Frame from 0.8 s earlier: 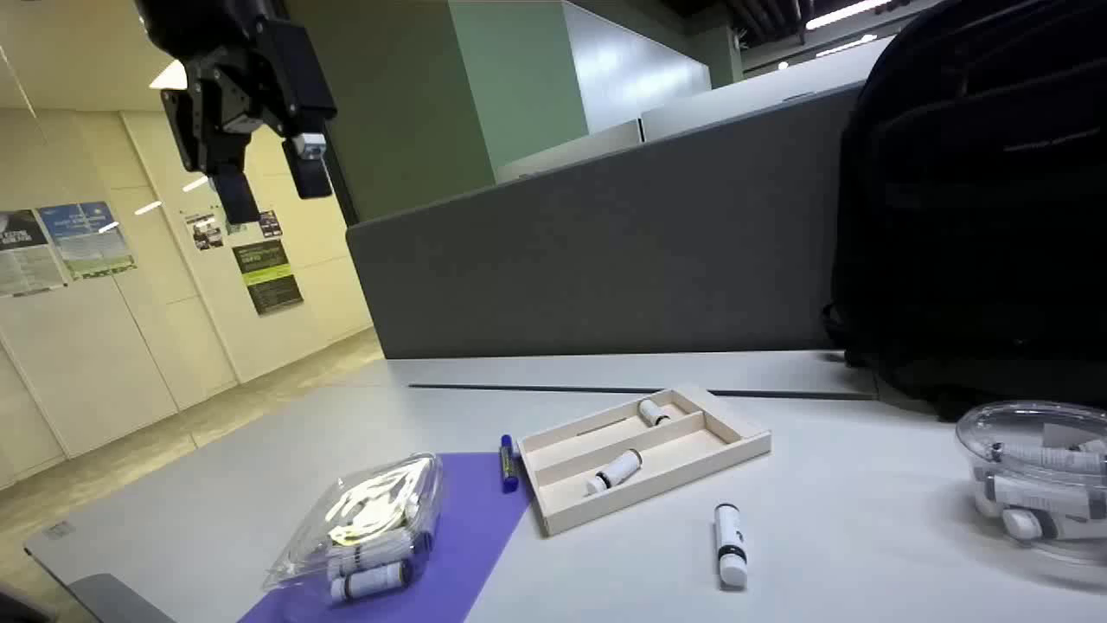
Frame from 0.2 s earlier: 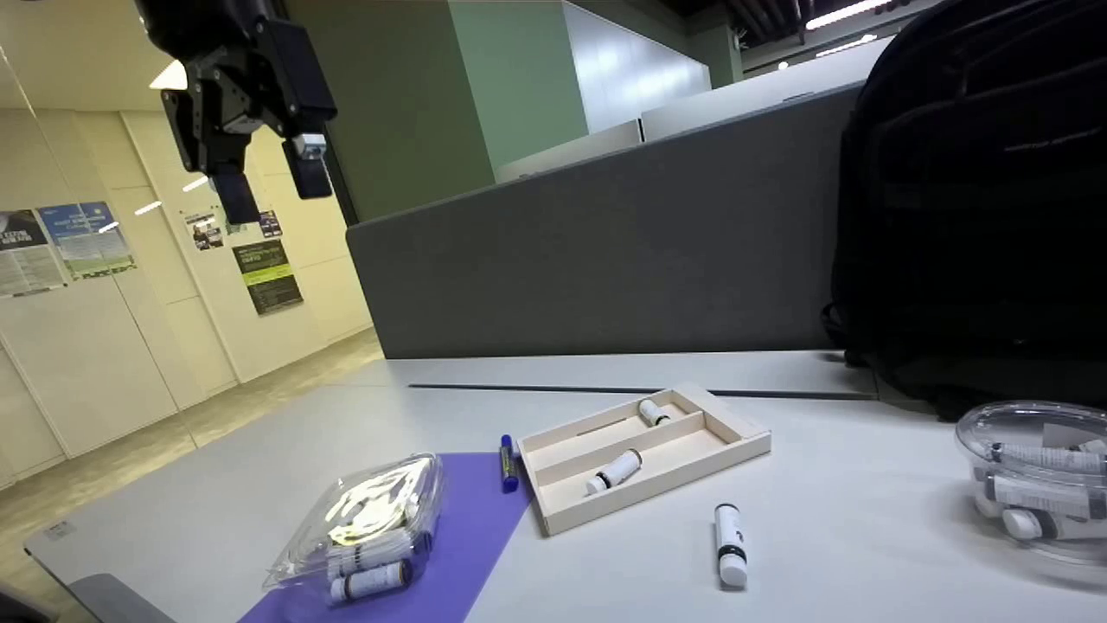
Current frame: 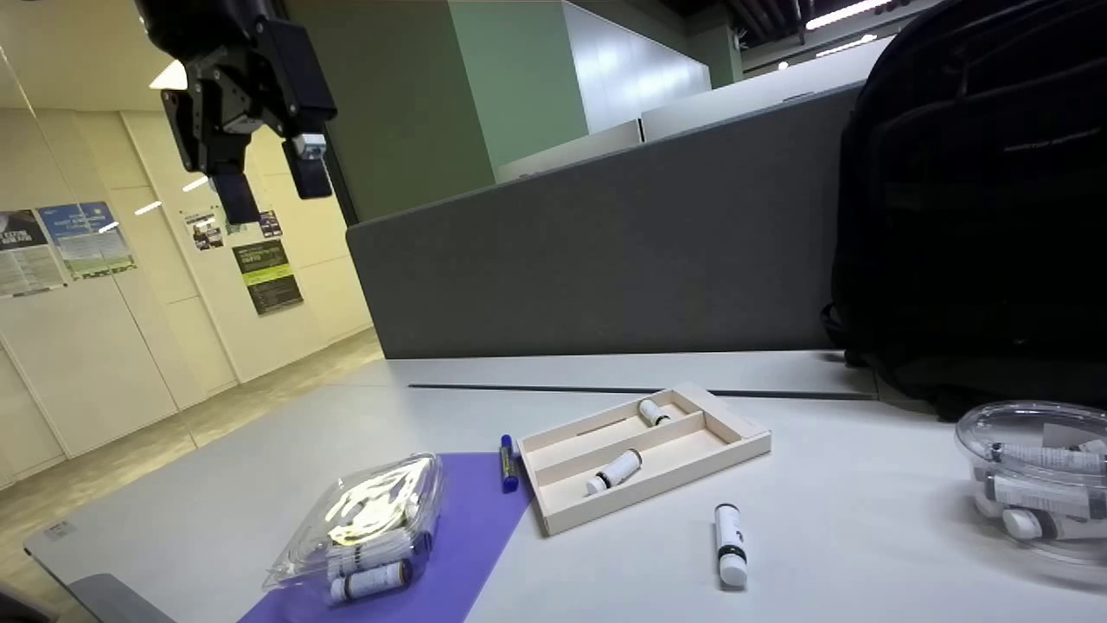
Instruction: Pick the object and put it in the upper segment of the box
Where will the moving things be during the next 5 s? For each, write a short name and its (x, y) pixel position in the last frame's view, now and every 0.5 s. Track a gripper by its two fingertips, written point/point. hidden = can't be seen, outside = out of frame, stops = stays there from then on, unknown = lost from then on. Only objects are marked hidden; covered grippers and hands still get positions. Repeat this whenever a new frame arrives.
black two-finger gripper: (244, 220)/(315, 194) (316, 240)/(388, 221) (405, 275)/(480, 266) (523, 331)/(614, 328) (561, 351)/(668, 344) (560, 365)/(670, 357) (598, 399)/(709, 394) (653, 455)/(766, 455) (675, 497)/(787, 501) (699, 531)/(790, 538) (719, 548)/(763, 553)

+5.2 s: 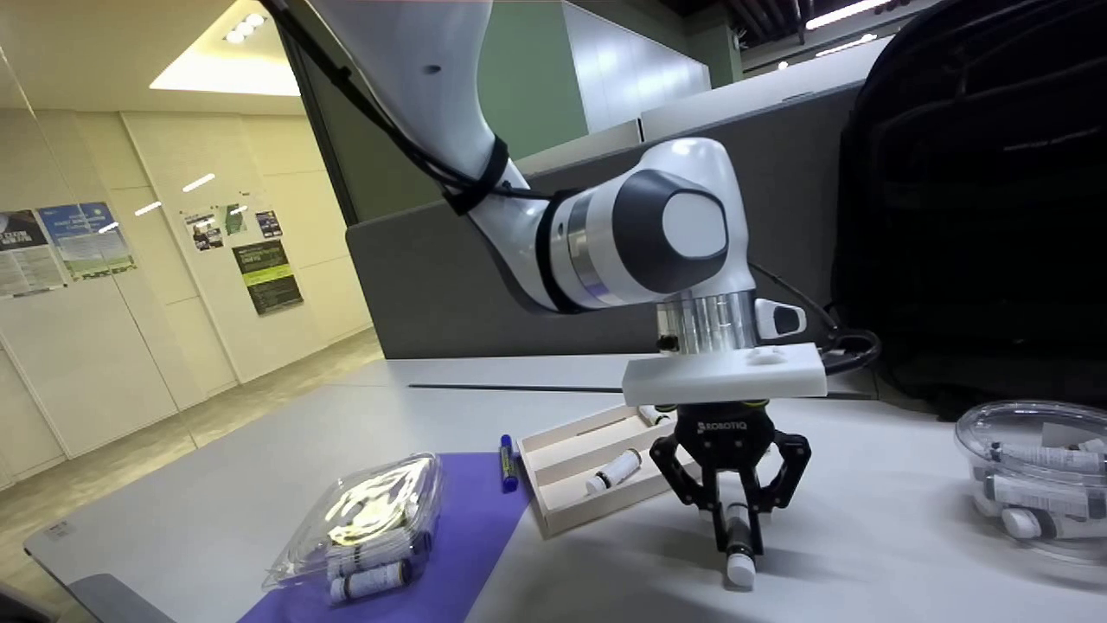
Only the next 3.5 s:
small white tube bottle with black band: (737, 543) (713, 508) (659, 410) (634, 415) (608, 421) (598, 427) (618, 429) (619, 427)
black two-finger gripper: (721, 550)/(758, 554) (697, 514)/(730, 518) (645, 415)/(673, 415) (620, 418)/(647, 417) (595, 421)/(621, 419) (572, 420)/(608, 418) (550, 386)/(612, 385) (534, 343)/(609, 343)

